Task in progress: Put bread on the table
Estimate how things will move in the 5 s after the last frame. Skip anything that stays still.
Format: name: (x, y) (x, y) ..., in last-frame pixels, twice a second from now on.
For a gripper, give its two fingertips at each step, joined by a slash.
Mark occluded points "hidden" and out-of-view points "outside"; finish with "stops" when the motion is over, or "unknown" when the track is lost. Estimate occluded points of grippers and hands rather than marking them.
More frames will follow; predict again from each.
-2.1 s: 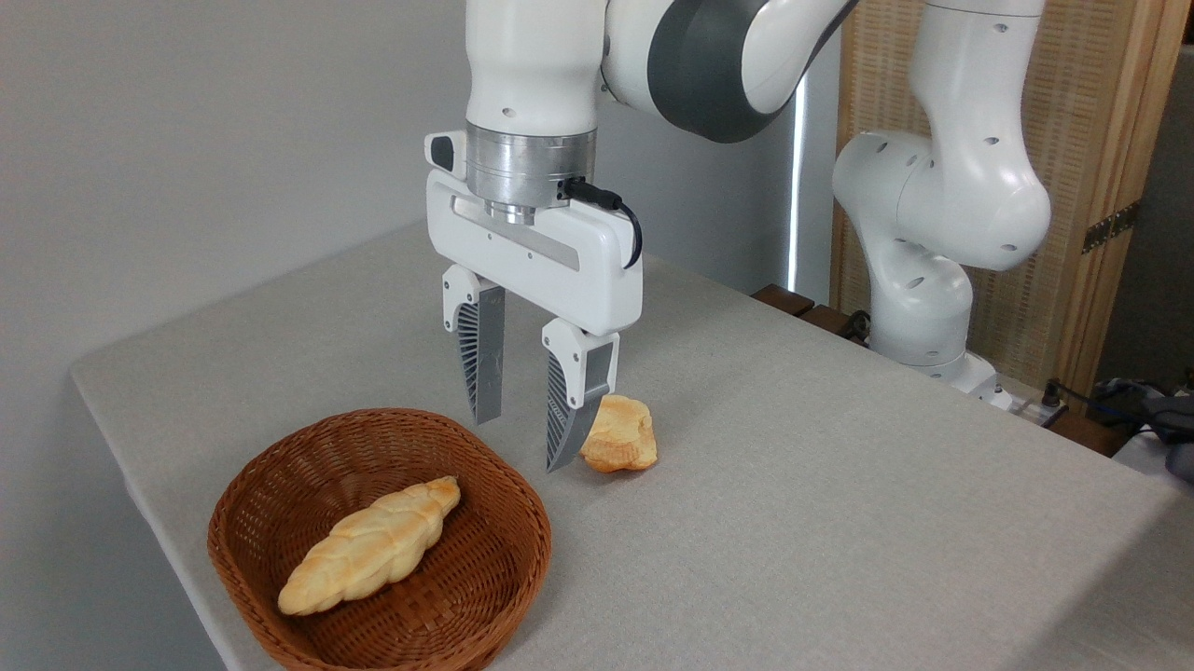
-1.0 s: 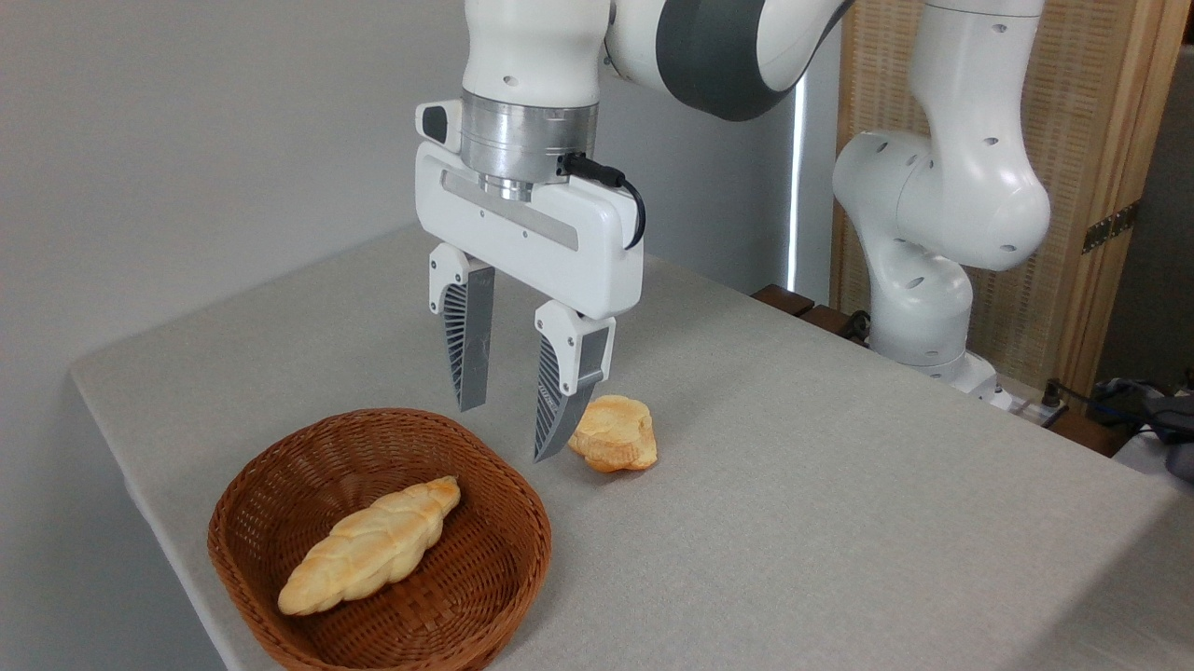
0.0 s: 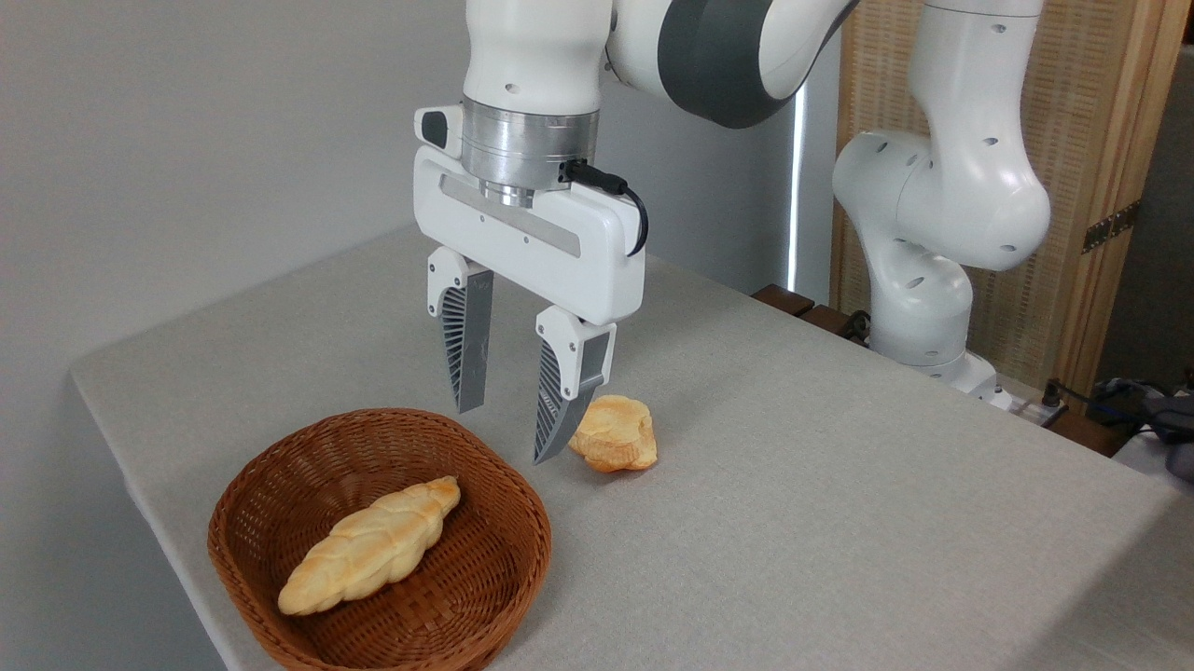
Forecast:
robot gripper: (463, 412)/(537, 464) (445, 411)/(520, 465) (426, 412)/(499, 469) (404, 428)/(474, 487) (384, 463)/(451, 522) (364, 503)/(427, 559) (352, 511)/(415, 566) (340, 519)/(402, 573) (341, 522)/(401, 580) (345, 526)/(399, 582) (350, 531)/(392, 577)

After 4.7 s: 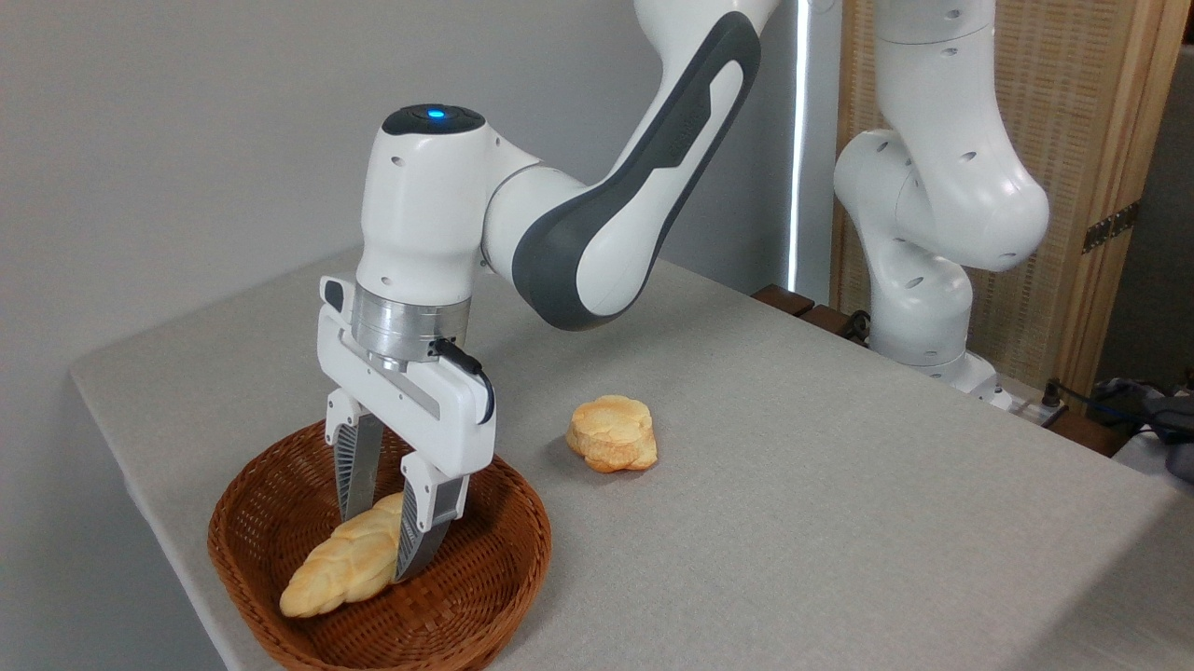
long croissant-shaped bread: (369, 550) (370, 552) (373, 552) (384, 546) (415, 509) (451, 451) (506, 403) (535, 373) (558, 347) (560, 350) (569, 390)
robot gripper: (347, 527)/(397, 582) (352, 533)/(389, 573) (358, 535)/(385, 564) (368, 527)/(397, 554) (397, 490)/(429, 515) (433, 436)/(465, 458) (487, 388)/(517, 412) (516, 360)/(543, 385) (539, 337)/(563, 363) (537, 341)/(565, 369) (528, 332)/(573, 376)

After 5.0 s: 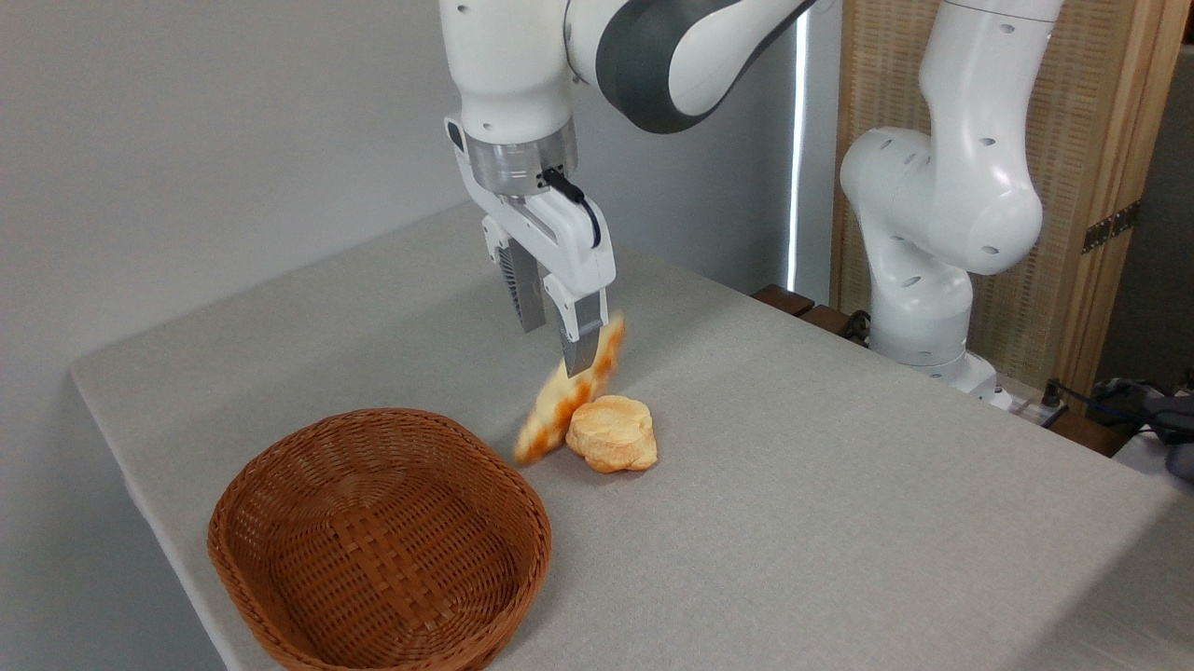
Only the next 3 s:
robot gripper: (528, 332)/(573, 376) (508, 343)/(558, 391) (487, 354)/(544, 405) (473, 377)/(535, 429) (469, 387)/(536, 437) (468, 393)/(538, 441) (466, 399)/(541, 445)

